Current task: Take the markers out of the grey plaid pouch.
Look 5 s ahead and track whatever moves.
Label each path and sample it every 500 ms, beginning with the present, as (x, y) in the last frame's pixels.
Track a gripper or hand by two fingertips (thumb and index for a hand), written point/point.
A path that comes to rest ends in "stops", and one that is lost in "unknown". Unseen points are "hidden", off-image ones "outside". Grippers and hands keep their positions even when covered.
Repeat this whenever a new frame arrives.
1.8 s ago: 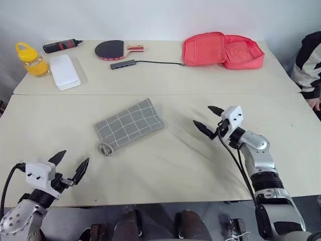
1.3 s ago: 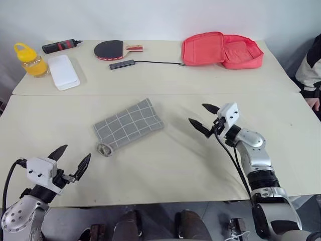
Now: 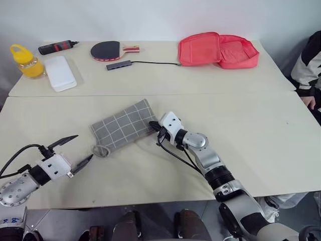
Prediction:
grey plaid pouch: (125, 126) (129, 126) (130, 125) (131, 122) (141, 124) (143, 125) (146, 126) (149, 122) (151, 119) (150, 127) (152, 128)
left gripper: (79, 135)/(93, 154) (95, 127)/(106, 147) (108, 130)/(110, 146) (109, 133)/(109, 140) (119, 137)/(117, 144) (120, 137)/(118, 144) (123, 136)/(121, 143) (116, 135)/(120, 144) (109, 133)/(118, 146) (121, 134)/(125, 149) (126, 140)/(127, 147)
right gripper: (149, 122)/(151, 126) (152, 122)/(154, 126) (152, 122)/(154, 126) (153, 119)/(154, 124) (161, 113)/(160, 131) (157, 118)/(156, 136) (160, 122)/(163, 131) (164, 118)/(167, 126) (167, 114)/(170, 120) (167, 121)/(171, 127) (167, 122)/(171, 128)
human hand: (314, 101)/(312, 109) (320, 104)/(318, 112) (320, 105)/(319, 113) (320, 104)/(319, 112) stops

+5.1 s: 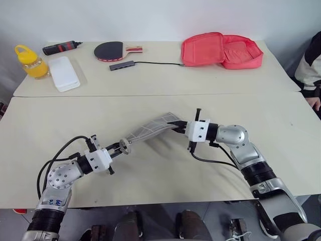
grey plaid pouch: (153, 128) (154, 123) (154, 119) (157, 119) (157, 123) (157, 126) (156, 129) (155, 130) (151, 133) (149, 132) (151, 127)
left gripper: (126, 142)/(127, 146) (125, 133)/(126, 138) (132, 129)/(132, 135) (138, 129)/(137, 135) (137, 134)/(135, 139) (135, 139)/(134, 144) (135, 141)/(133, 146) (133, 141)/(131, 147) (129, 144)/(126, 150) (126, 144)/(124, 150) (125, 139)/(125, 144)
right gripper: (167, 123)/(171, 129) (166, 115)/(164, 130) (156, 133)/(151, 145) (149, 141)/(141, 149) (156, 141)/(150, 147) (163, 141)/(159, 146) (168, 146)/(163, 150) (166, 142)/(161, 147) (173, 129)/(171, 134) (182, 119)/(182, 123) (175, 118)/(175, 122)

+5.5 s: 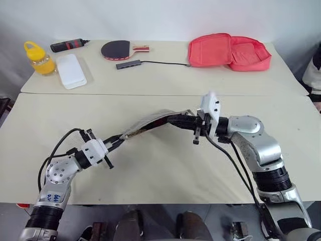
grey plaid pouch: (154, 123) (157, 128) (161, 129) (165, 130) (168, 130) (167, 128) (162, 126) (157, 124) (157, 124) (160, 123) (165, 127)
black marker with red ends: (160, 122) (164, 127) (167, 127) hidden hidden hidden hidden (209, 95) (212, 119) (212, 118) hidden
left gripper: (124, 135)/(125, 139) (132, 136)/(130, 142) (135, 136)/(134, 142) (140, 137)/(140, 143) (142, 137)/(142, 143) (141, 136)/(141, 142) (135, 136)/(137, 140) (129, 136)/(132, 138) (129, 136)/(133, 138) (131, 135)/(134, 137) (138, 136)/(139, 141)
right gripper: (168, 117)/(168, 120) (164, 124)/(164, 129) (159, 127)/(160, 135) (158, 127)/(158, 135) (160, 128)/(161, 134) (171, 122)/(171, 128) (191, 107)/(191, 112) (211, 92)/(210, 97) (212, 116)/(212, 123) (185, 97)/(183, 110) (162, 120)/(163, 127)

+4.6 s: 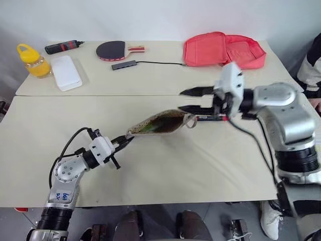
grey plaid pouch: (160, 123) (166, 128) (169, 129) (168, 128) (168, 127) (169, 126) (176, 133) (177, 136) (177, 141) (175, 138) (174, 137)
green highlighter: (155, 126) hidden hidden hidden hidden (164, 126) hidden hidden hidden hidden hidden
left gripper: (131, 135)/(134, 137) (139, 137)/(140, 142) (145, 139)/(146, 145) (149, 139)/(152, 144) (147, 138)/(150, 142) (142, 135)/(145, 138) (157, 143)/(161, 146) (159, 147)/(162, 150) (156, 150)/(160, 153) (155, 150)/(158, 153) (154, 149)/(157, 152)
right gripper: (180, 93)/(178, 108) (158, 127)/(159, 132) (156, 127)/(158, 135) (154, 128)/(156, 136) (156, 126)/(157, 133) (162, 122)/(162, 128) (175, 124)/(177, 131) (173, 131)/(175, 138) (167, 139)/(170, 145) (162, 135)/(166, 144) (160, 135)/(164, 144)
human hand: (320, 104)/(319, 111) (320, 103)/(318, 109) (320, 103)/(318, 109) (320, 103)/(318, 109) (320, 103)/(318, 109) (320, 103)/(318, 109) (320, 104)/(319, 110) (320, 104)/(319, 111) (320, 104)/(319, 112) (318, 104)/(316, 113) (315, 105)/(313, 113)

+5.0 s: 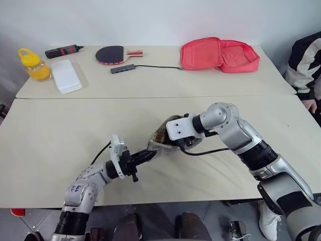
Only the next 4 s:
grey plaid pouch: (174, 137) (175, 138) (177, 139) (179, 140) (177, 138) (166, 126) (149, 118) (139, 115) (136, 118)
green highlighter: hidden hidden hidden hidden (175, 137) (178, 115) (185, 115) (205, 131) (208, 135)
left gripper: (154, 149)/(157, 152) (154, 148)/(158, 151) (155, 148)/(158, 151) (155, 148)/(159, 151) (154, 146)/(158, 150) (140, 133)/(144, 135) (128, 129)/(130, 132) (121, 129)/(120, 134) (108, 131)/(119, 148)
right gripper: (160, 135)/(164, 144) (162, 136)/(165, 144) (163, 138)/(166, 145) (165, 141)/(167, 146) (171, 133)/(174, 140) (178, 109)/(178, 120) (182, 110)/(181, 121) (198, 127)/(198, 137) (199, 121)/(196, 141)
human hand: (315, 105)/(313, 113) (316, 105)/(314, 113) (316, 105)/(314, 113) (317, 104)/(315, 113) (320, 104)/(319, 113) (320, 104)/(318, 112) stops

